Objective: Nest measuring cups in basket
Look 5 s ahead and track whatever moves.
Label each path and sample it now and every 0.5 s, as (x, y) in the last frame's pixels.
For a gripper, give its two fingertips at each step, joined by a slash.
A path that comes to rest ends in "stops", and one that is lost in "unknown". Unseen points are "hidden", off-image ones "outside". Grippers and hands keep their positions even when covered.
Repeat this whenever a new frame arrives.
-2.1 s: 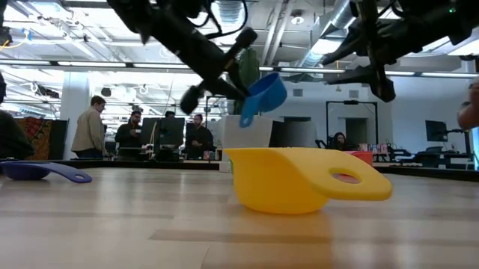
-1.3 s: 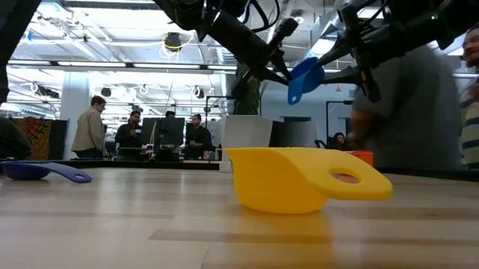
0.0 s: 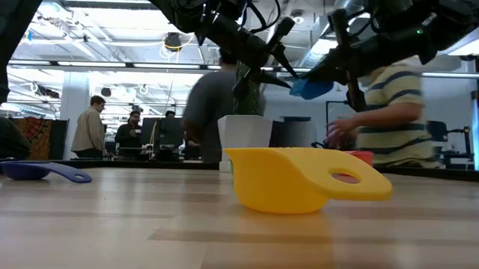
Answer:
blue measuring cup: (313, 86) (347, 114) (356, 137) (352, 140) (349, 143) (349, 146) (348, 153) (348, 155) (348, 156) (348, 156) (347, 151)
robot's left gripper: (292, 85)/(297, 77) (287, 60)/(293, 51) (286, 61)/(292, 54) (286, 62)/(291, 55) (285, 62)/(291, 56) (284, 63)/(290, 57) (279, 71)/(285, 66) (305, 120)/(308, 118) (318, 138)/(318, 138) (316, 153)/(316, 153) (324, 159)/(324, 159)
robot's right gripper: (301, 78)/(301, 79) (338, 105)/(338, 105) (345, 127)/(345, 127) (341, 136)/(341, 136) (339, 132)/(340, 134) (340, 122)/(343, 134) (346, 107)/(348, 116) (355, 125)/(356, 126) (370, 146)/(370, 147) (377, 148)/(377, 148) (360, 156)/(360, 156)

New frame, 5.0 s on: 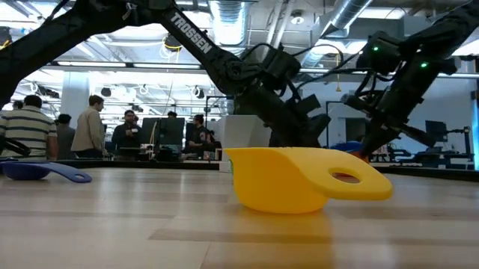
robot's left gripper: (324, 159)/(324, 159) (325, 156)/(325, 156) (328, 149)/(328, 149) (328, 149)/(328, 149) (317, 151)/(317, 151) (323, 154)/(323, 154) (327, 154)/(327, 154) (310, 146)/(310, 146) (297, 122)/(297, 122) (300, 100)/(300, 100) (254, 78)/(254, 78)
robot's right gripper: (360, 156)/(360, 156) (358, 157)/(358, 158) (358, 157)/(358, 157) (353, 154)/(353, 154) (354, 155)/(354, 156) (352, 154)/(352, 154) (352, 154)/(352, 154) (350, 137)/(354, 139) (350, 129)/(353, 132) (349, 123)/(352, 126) (345, 110)/(348, 114)

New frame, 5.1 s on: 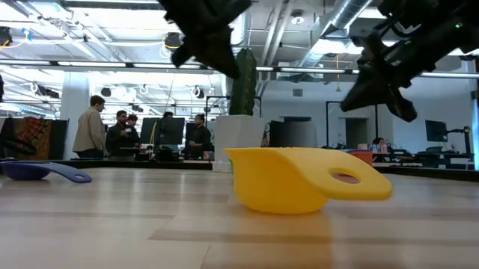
yellow measuring cup: (299, 179) (299, 179) (299, 179) (299, 179) (299, 179) (299, 179) (299, 179) (286, 178) (254, 175) (253, 156) (305, 112)
robot's left gripper: (240, 77)/(240, 77) (197, 93)/(197, 93) (217, 100)/(221, 88) (270, 138)/(283, 127) (260, 151)/(275, 143) (251, 158)/(265, 151) (249, 160)/(262, 152) (245, 163)/(259, 153) (231, 170)/(243, 162) (245, 166)/(245, 166) (304, 108)/(304, 108)
robot's right gripper: (339, 107)/(342, 111) (310, 111)/(313, 116) (324, 98)/(329, 102) (383, 91)/(387, 93) (396, 84)/(399, 86) (394, 82)/(397, 84) (389, 81)/(394, 84) (388, 78)/(399, 86) (388, 78)/(399, 86) (390, 76)/(399, 83) (408, 62)/(415, 69)

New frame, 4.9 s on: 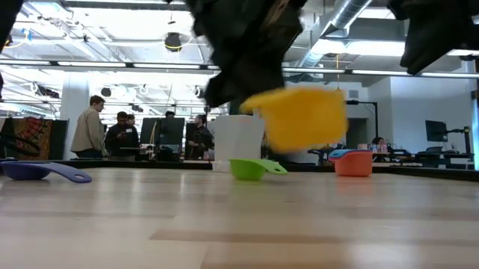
yellow measuring cup: (301, 117) (316, 100) (304, 83) (307, 77) (332, 78) (340, 85) (342, 94) (343, 100) (341, 98) (339, 100) (337, 104)
robot's left gripper: (291, 123)/(291, 123) (306, 98)/(306, 98) (298, 78)/(298, 78) (303, 70)/(303, 70) (328, 60)/(328, 60) (343, 91)/(343, 91) (344, 110)/(344, 110) (334, 92)/(334, 92) (334, 94)/(334, 94) (333, 96)/(333, 96) (331, 100)/(331, 100)
robot's right gripper: (404, 67)/(411, 74) (403, 57)/(409, 63) (382, 72)/(391, 75) (374, 76)/(384, 79) (376, 77)/(385, 80) (378, 74)/(387, 77) (377, 77)/(386, 81) (345, 78)/(356, 93) (341, 102)/(348, 109) (341, 92)/(349, 103) (341, 99)/(348, 108)

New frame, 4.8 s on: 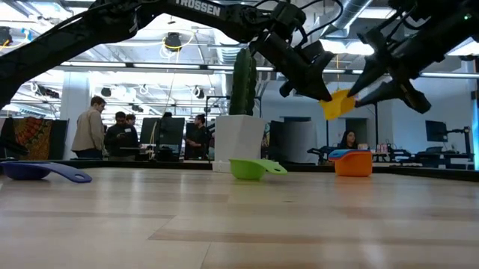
yellow measuring cup: (338, 104) (336, 104) (339, 103) (351, 124) (353, 129) (352, 135) (351, 139) (350, 141) (350, 142) (350, 151) (350, 155)
robot's left gripper: (331, 99)/(331, 99) (331, 99)/(331, 99) (333, 98)/(333, 98) (320, 81)/(326, 77) (313, 71)/(319, 68) (307, 74)/(312, 71) (304, 75)/(309, 72) stops
robot's right gripper: (347, 96)/(355, 106) (331, 102)/(337, 111) (331, 106)/(331, 107) (335, 116)/(335, 116) (338, 122)/(338, 122) (337, 128)/(337, 128) (336, 134)/(336, 134) (335, 133)/(337, 137) (332, 125)/(336, 136) stops

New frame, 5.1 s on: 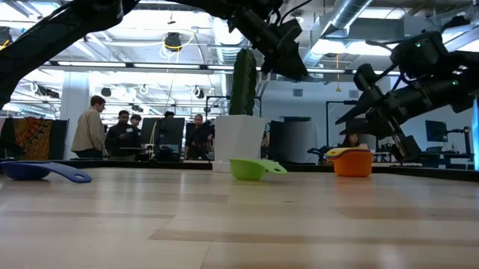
robot's left gripper: (303, 78)/(308, 74) (294, 75)/(299, 71) (316, 49)/(324, 43) (331, 5)/outside outside outside (197, 65)/(203, 59) (190, 149)/(198, 141) (241, 171)/(251, 162) (253, 168)/(263, 159) (228, 160)/(238, 154)
robot's right gripper: (334, 123)/(339, 134) (330, 111)/(334, 123) (336, 68)/(337, 83) (348, 62)/(348, 77) (340, 71)/(341, 85) (333, 74)/(335, 87) (333, 77)/(335, 90) (334, 82)/(336, 95) (341, 77)/(343, 91) (349, 89)/(352, 103) (352, 99)/(356, 112)

